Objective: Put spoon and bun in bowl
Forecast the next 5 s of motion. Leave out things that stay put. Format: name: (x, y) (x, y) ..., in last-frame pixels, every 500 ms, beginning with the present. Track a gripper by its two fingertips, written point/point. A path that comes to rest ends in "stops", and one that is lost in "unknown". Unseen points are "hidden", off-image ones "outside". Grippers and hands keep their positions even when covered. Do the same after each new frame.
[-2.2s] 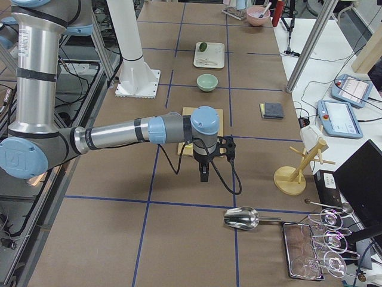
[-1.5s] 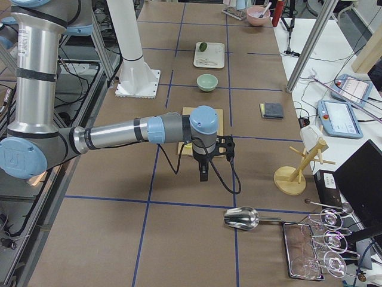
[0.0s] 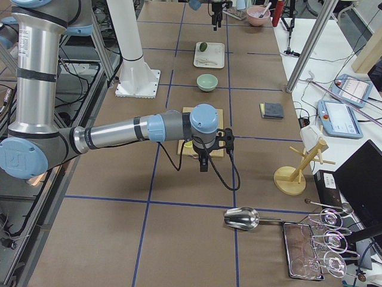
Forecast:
white spoon: (207, 62) (207, 62) (207, 62) (207, 62) (208, 61) (209, 61) (210, 67) (212, 76) (213, 81) (213, 83) (213, 84)
left gripper: (204, 172)/(204, 169) (203, 170)/(203, 167) (203, 170)/(203, 167) (203, 170)/(203, 167) (203, 168)/(203, 165) (203, 166)/(203, 163) (202, 156)/(202, 153) (200, 143)/(200, 141) (199, 132)/(199, 129) (198, 121)/(198, 118) (200, 118)/(200, 115)
right gripper: (215, 31)/(219, 27) (212, 54)/(216, 49) (211, 59)/(213, 55) (211, 65)/(211, 61) (212, 64)/(213, 61) (214, 63)/(214, 60) (215, 69)/(215, 66) (216, 77)/(216, 75) (219, 75)/(220, 72) (222, 69)/(224, 64) (223, 65)/(225, 60)

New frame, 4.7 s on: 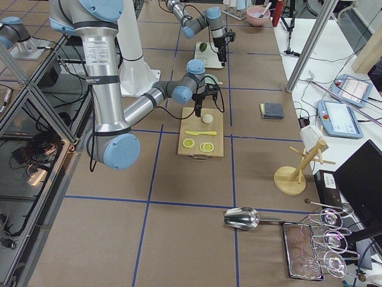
round white bun: (208, 118) (208, 118) (208, 118) (208, 117) (207, 104) (205, 91) (204, 78) (205, 79) hidden hidden hidden
left gripper: (198, 117)/(198, 114) (201, 119)/(201, 115) (203, 120)/(203, 115) (205, 120)/(205, 115) (204, 105)/(204, 100) (203, 92)/(203, 87) (202, 79)/(202, 75) (204, 85)/(204, 82) (208, 106)/(208, 102) (212, 126)/(212, 123) (210, 149)/(210, 146)
right gripper: (223, 66)/(225, 62) (222, 64)/(224, 60) (222, 62)/(224, 58) (221, 59)/(223, 55) (221, 54)/(224, 50) (220, 48)/(223, 43) (219, 42)/(222, 37) (220, 39)/(223, 34) outside outside outside

